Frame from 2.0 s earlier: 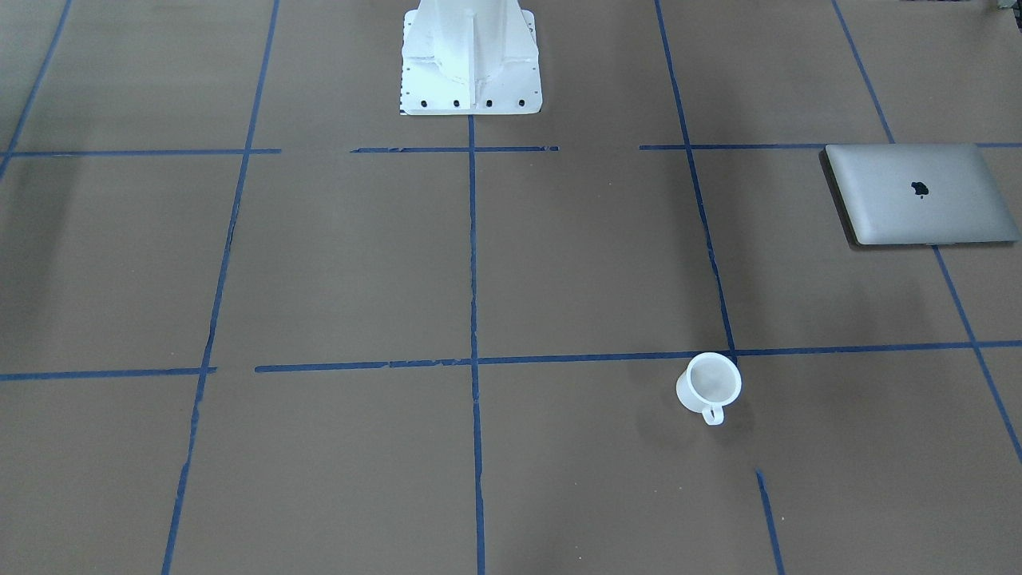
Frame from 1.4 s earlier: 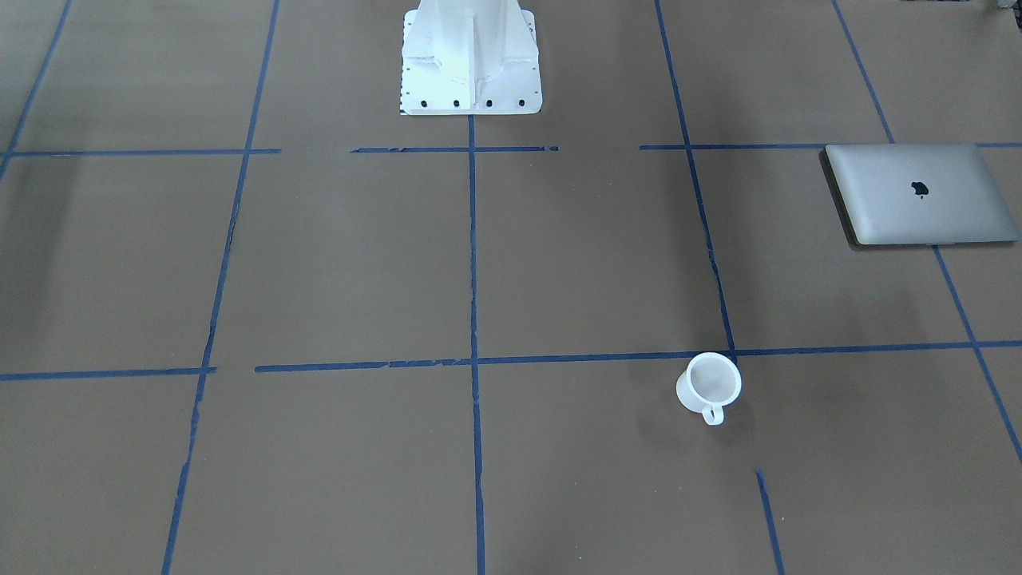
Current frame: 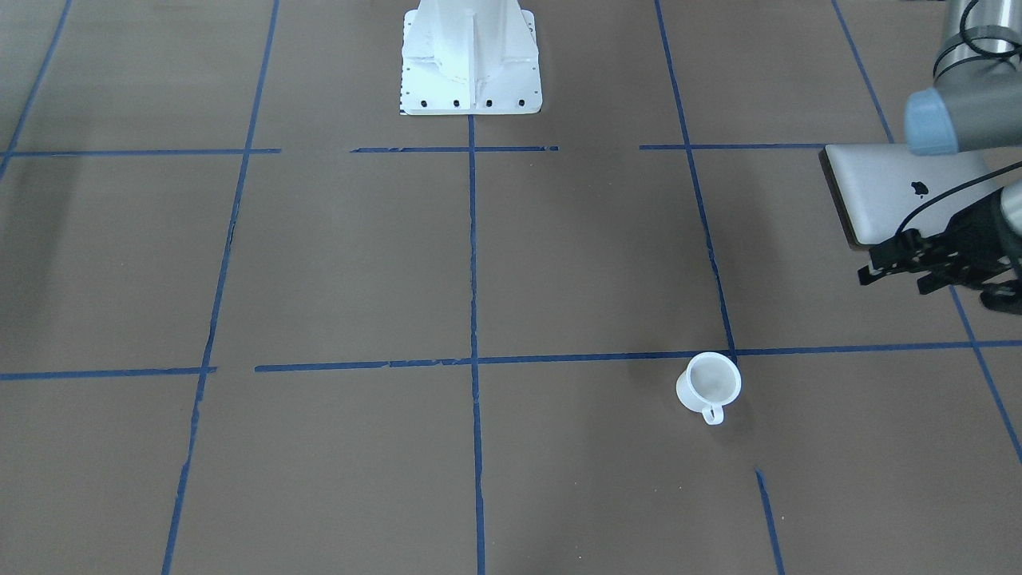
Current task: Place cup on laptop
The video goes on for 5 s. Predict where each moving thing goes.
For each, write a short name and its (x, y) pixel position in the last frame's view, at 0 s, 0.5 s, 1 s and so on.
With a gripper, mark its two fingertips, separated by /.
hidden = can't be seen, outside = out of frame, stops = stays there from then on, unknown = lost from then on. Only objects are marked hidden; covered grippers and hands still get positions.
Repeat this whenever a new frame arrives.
white cup with handle: (709, 385) (709, 385) (709, 385) (709, 385) (710, 384) (712, 383) (767, 332) (830, 274) (900, 210) (934, 178) (934, 175)
robot's left gripper: (917, 288)/(863, 278) (810, 368)/(753, 369) (770, 421)/(712, 426) (747, 424)/(690, 427) (734, 420)/(684, 422) (716, 425)/(704, 425) (760, 398)/(750, 398) (838, 304)/(829, 304) (918, 226)/(910, 226) (945, 212)/(937, 212) (940, 210)/(932, 210)

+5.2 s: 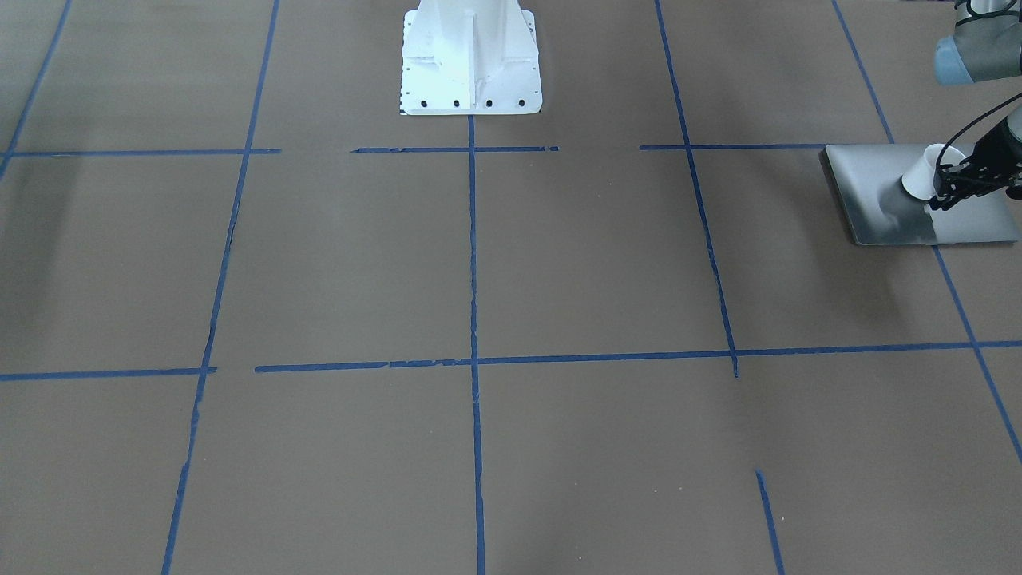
robot's left gripper: (936, 208)/(928, 208) (936, 208)/(927, 207) (962, 198)/(918, 196) outside/(982, 176) outside outside outside stops

